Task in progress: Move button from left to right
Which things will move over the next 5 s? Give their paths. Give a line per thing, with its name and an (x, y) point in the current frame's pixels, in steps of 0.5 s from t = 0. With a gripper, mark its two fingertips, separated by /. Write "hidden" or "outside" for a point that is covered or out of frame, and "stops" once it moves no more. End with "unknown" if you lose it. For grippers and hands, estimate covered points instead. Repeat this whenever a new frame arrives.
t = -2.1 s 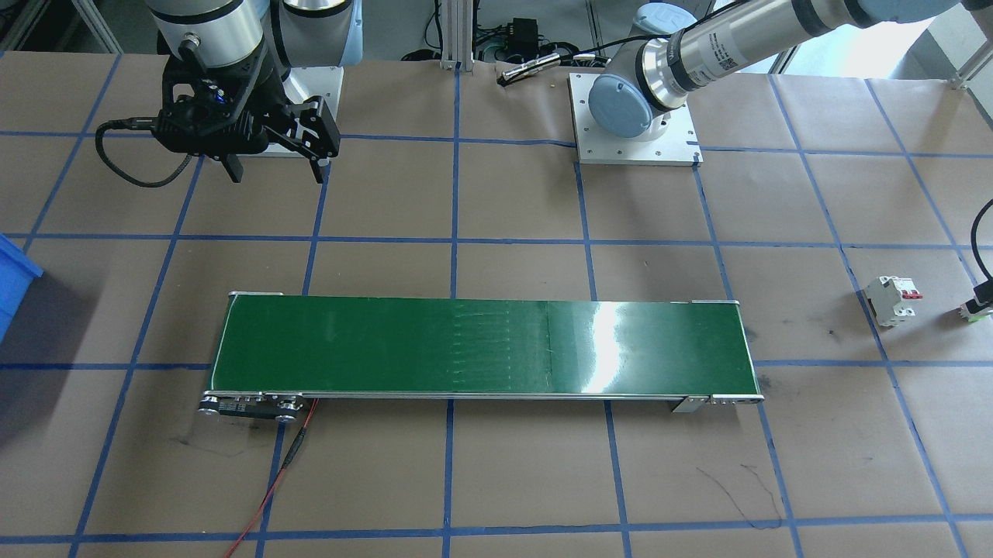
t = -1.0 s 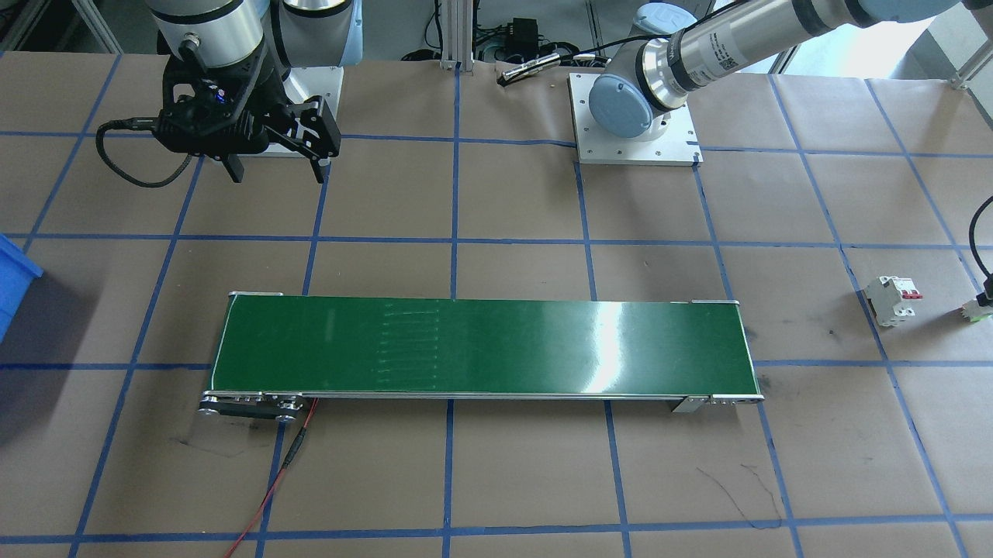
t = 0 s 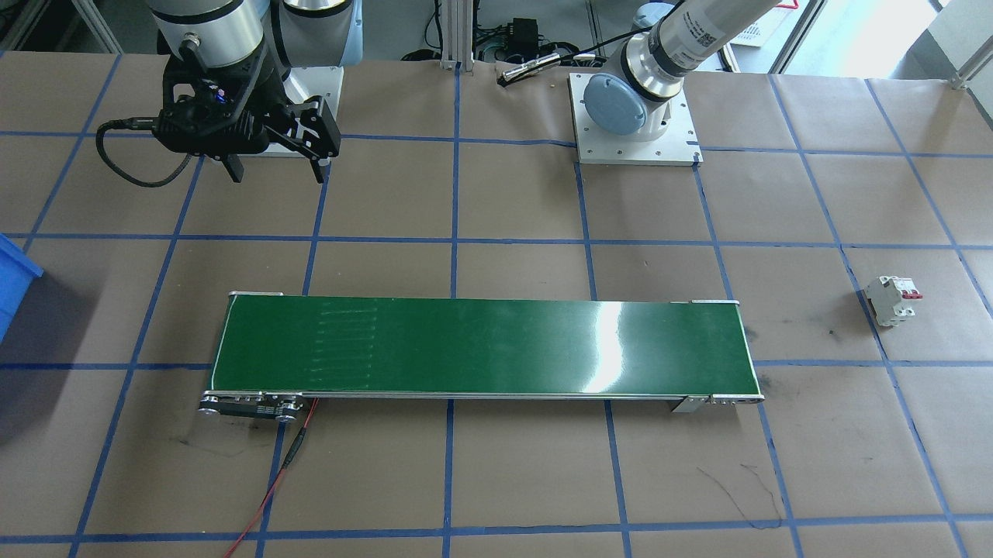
green push button with white base: hidden (968, 290) (866, 292) (798, 305) (758, 328) (718, 351) (698, 353) (679, 355) (658, 364) (629, 367) (597, 367)
left gripper: (239, 181)/(321, 181) (239, 181)/(321, 181) (239, 181)/(321, 181) (239, 181)/(321, 181) (239, 181)/(321, 181) (239, 181)/(321, 181) (239, 181)/(321, 181) (239, 181)/(321, 181) (239, 181)/(321, 181) (236, 192)/(318, 191) (230, 209)/(314, 207)
right gripper: outside (968, 279)/(990, 285) (861, 282)/(888, 288) (791, 296)/(818, 303) (750, 319)/(777, 327) (709, 342)/(736, 351) (689, 345)/(715, 353) (663, 347)/(700, 356) (622, 356)/(687, 367) (611, 328)/(685, 337) (615, 280)/(688, 285)

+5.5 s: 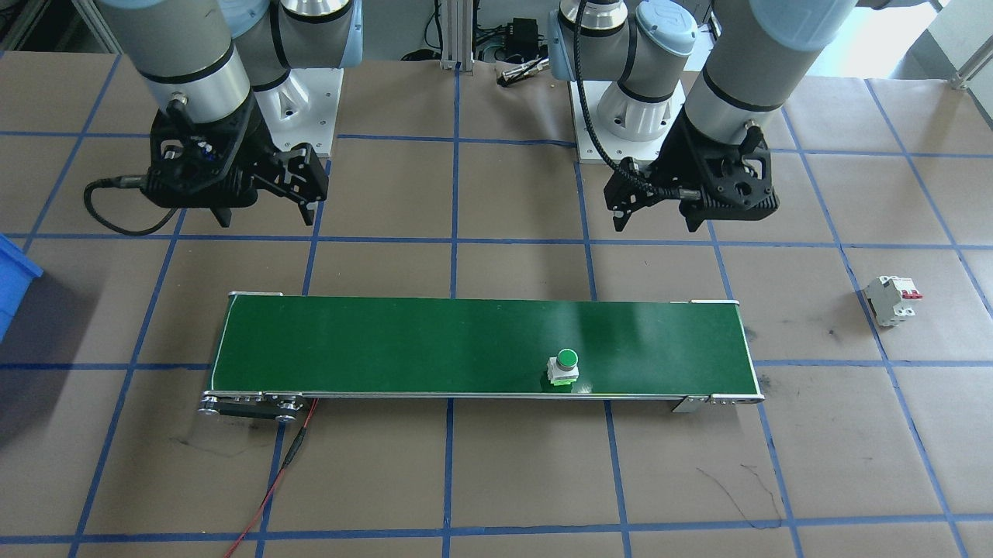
green push button with white base: (563, 367) (530, 367) (498, 366) (460, 366) (411, 366) (372, 366) (335, 367) (288, 371) (235, 376) (67, 361) hidden
left gripper: (225, 226)/(309, 223) (228, 274)/(309, 269) (232, 322)/(309, 315) (243, 355)/(317, 348) (274, 355)/(343, 350) (289, 361)/(344, 357) (301, 368)/(339, 366) (274, 373)/(303, 371) (221, 376)/(249, 373) (59, 360)/(80, 354) outside
right gripper: (619, 229)/(692, 231) (635, 235)/(712, 234) (650, 240)/(732, 237) (663, 244)/(749, 239) (671, 245)/(760, 240) (670, 243)/(759, 238) (668, 240)/(757, 235) (668, 234)/(756, 229) (670, 226)/(757, 221) (673, 212)/(759, 208) (675, 207)/(763, 202)

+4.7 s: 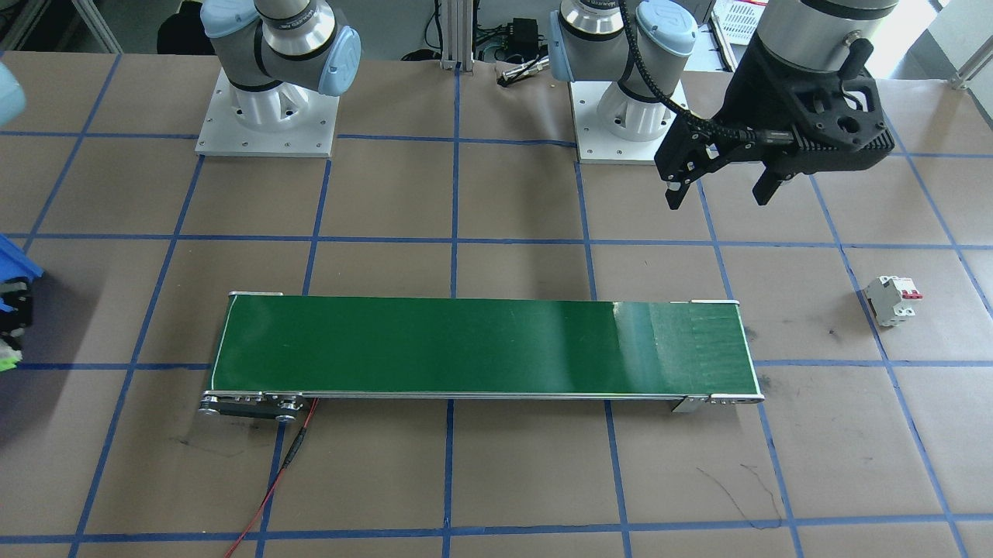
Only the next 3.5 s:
left gripper: (0, 353)/(19, 347) outside outside outside outside outside outside (143, 195)/(241, 169)

